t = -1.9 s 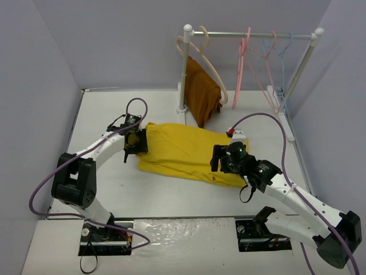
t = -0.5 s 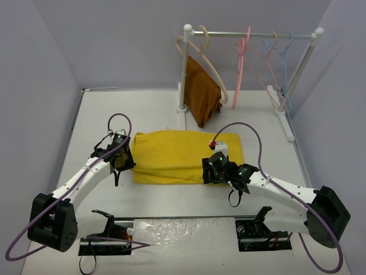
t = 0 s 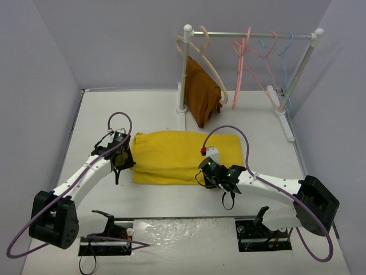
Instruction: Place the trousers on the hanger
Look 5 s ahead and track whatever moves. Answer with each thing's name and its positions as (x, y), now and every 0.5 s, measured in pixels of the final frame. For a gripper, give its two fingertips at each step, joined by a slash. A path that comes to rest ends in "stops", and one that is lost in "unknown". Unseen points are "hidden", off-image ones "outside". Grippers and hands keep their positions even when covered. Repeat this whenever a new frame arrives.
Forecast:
yellow trousers: (186, 158) (186, 164) (185, 165) (184, 166) (182, 164) stops
robot's left gripper: (131, 165)/(131, 165) (127, 167)/(127, 167) (123, 155)/(133, 152) (179, 164)/(189, 166) (186, 183)/(195, 186) (171, 170)/(181, 171) (147, 156)/(156, 153) (134, 151)/(144, 146) (105, 132)/(126, 127) (107, 150)/(128, 148) (108, 150)/(128, 148)
robot's right gripper: (207, 181)/(207, 181) (207, 189)/(208, 189) (208, 177)/(217, 178) (219, 157)/(223, 158) (217, 154)/(219, 155) (219, 147)/(222, 148) (213, 178)/(216, 178) (215, 180)/(219, 181) (221, 119)/(240, 120) (228, 72)/(246, 74) (235, 72)/(243, 73)

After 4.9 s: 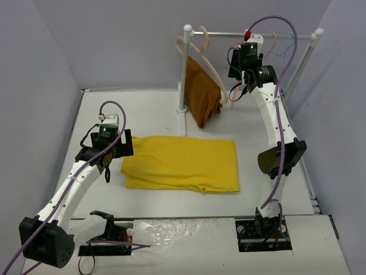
yellow trousers: (180, 163) (180, 163) (180, 163) (180, 163) (180, 163) (180, 163) (179, 163) (177, 164) (170, 164) (153, 165) (148, 165)
thick pink plastic hanger: (241, 69) (240, 69) (240, 68) (241, 68) (237, 75) (238, 71) (242, 87) (238, 128) (230, 160) (213, 165) (207, 164)
robot's left gripper: (108, 150)/(128, 148) (108, 150)/(129, 148) (108, 150)/(129, 148) (108, 151)/(129, 149) (108, 151)/(129, 149) (108, 151)/(129, 149) (116, 152)/(136, 151) (139, 170)/(157, 168) (121, 166)/(138, 158) (109, 165)/(126, 156) (153, 156)/(172, 156)
robot's right gripper: (234, 71)/(246, 72) (238, 72)/(238, 72) (239, 69)/(239, 69) (239, 73)/(239, 73) (236, 80)/(236, 80) (239, 71)/(239, 71) (245, 101)/(246, 101) (248, 150)/(248, 150) (223, 169)/(224, 169) (202, 174)/(202, 174) (205, 172)/(205, 172)

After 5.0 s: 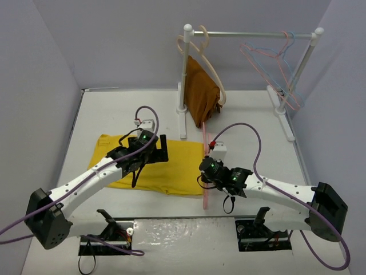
yellow trousers: (148, 165) (148, 165) (148, 165) (148, 165) (149, 165) (160, 165) (161, 165) (162, 164) (162, 164) stops
thick pink plastic hanger: (206, 164) (214, 168) stops
robot's left gripper: (145, 155)/(165, 153) (187, 161)/(205, 165) (194, 166)/(207, 169) (196, 169)/(204, 170) (200, 169)/(200, 169) (212, 162)/(212, 162) (215, 162)/(215, 162) (206, 161)/(214, 162) (202, 162)/(203, 163) (213, 176)/(213, 176) (213, 173)/(215, 174)
robot's right gripper: (203, 172)/(203, 172) (214, 176)/(214, 176) (217, 178)/(217, 178) (218, 178)/(218, 178) (217, 179)/(217, 179) (212, 178)/(212, 178) stops

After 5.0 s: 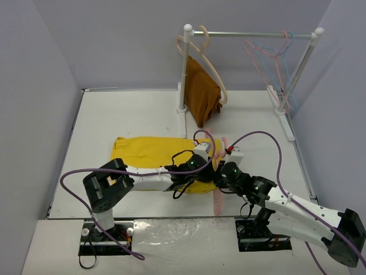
thick pink plastic hanger: (216, 170) (215, 170) (213, 169) (212, 169) (212, 169) (212, 169) (211, 169) (211, 168) (209, 169) stops
robot's left gripper: (215, 173)/(216, 174) (193, 152)/(206, 159) (204, 151)/(213, 162) (209, 149)/(216, 160) (210, 150)/(216, 159) (214, 149)/(220, 159) (215, 151)/(219, 161) (216, 153)/(218, 157) (211, 156)/(213, 160) (208, 156)/(209, 159) (208, 156)/(209, 157)
robot's right gripper: (213, 177)/(213, 177) (211, 177)/(211, 177) (209, 177)/(209, 177) (209, 177)/(209, 177) (209, 177)/(209, 177) (208, 177)/(209, 177) (208, 177)/(208, 177) (208, 177)/(208, 177) (201, 174)/(213, 173) (215, 165)/(229, 168) (218, 166)/(229, 169)

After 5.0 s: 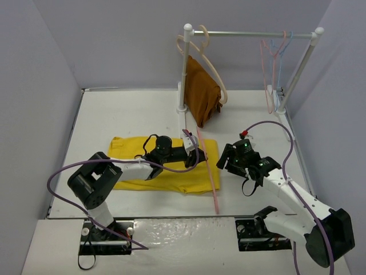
yellow trousers: (162, 165) (162, 165) (163, 164) (170, 163) (175, 162) (179, 162) (184, 161) (188, 161) (191, 161) (193, 161) (195, 162)
thick pink plastic hanger: (208, 168) (208, 168) (207, 169) (203, 171) (200, 172) (200, 170) (199, 170) (199, 170) stops
robot's left gripper: (208, 156)/(209, 157) (208, 156)/(208, 158) (206, 157)/(207, 159) (203, 157)/(204, 158) (200, 158)/(200, 160) (200, 156)/(200, 158) (200, 157)/(200, 158) (199, 156)/(199, 157) (198, 157)/(198, 159) stops
robot's right gripper: (218, 166)/(229, 170) (208, 172)/(220, 176) (211, 170)/(211, 170) (214, 161)/(214, 161) (218, 159)/(218, 159) (221, 158)/(221, 158) (225, 156)/(225, 156) (232, 156)/(232, 156) (235, 157)/(235, 157) (236, 157)/(237, 157) (239, 158)/(239, 158)

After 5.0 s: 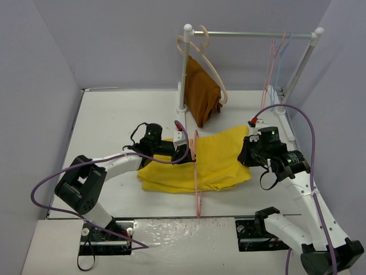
yellow trousers: (195, 162) (196, 163) (194, 163) (197, 158) (199, 148) (181, 151) (176, 144) (169, 144) (178, 143) (181, 143) (204, 157)
thick pink plastic hanger: (196, 170) (195, 171) (194, 169) (195, 156) (203, 141) (196, 133) (188, 129) (182, 129) (188, 129) (192, 127) (215, 140)
robot's left gripper: (196, 157)/(197, 159) (196, 158)/(196, 159) (196, 155)/(196, 157) (197, 142)/(197, 144) (202, 120)/(203, 122) (194, 109)/(195, 111) (181, 107)/(182, 108) (181, 109)/(182, 111) (189, 111)/(191, 112) (191, 108)/(193, 110) (172, 99)/(189, 112)
robot's right gripper: (239, 158)/(239, 158) (241, 160)/(241, 160) (240, 161)/(241, 161) (239, 160)/(240, 160) (216, 160)/(221, 160) (196, 160)/(210, 158) (209, 142)/(226, 138) (211, 128)/(229, 120) (191, 136)/(204, 128) (194, 129)/(194, 129) (214, 137)/(214, 137)

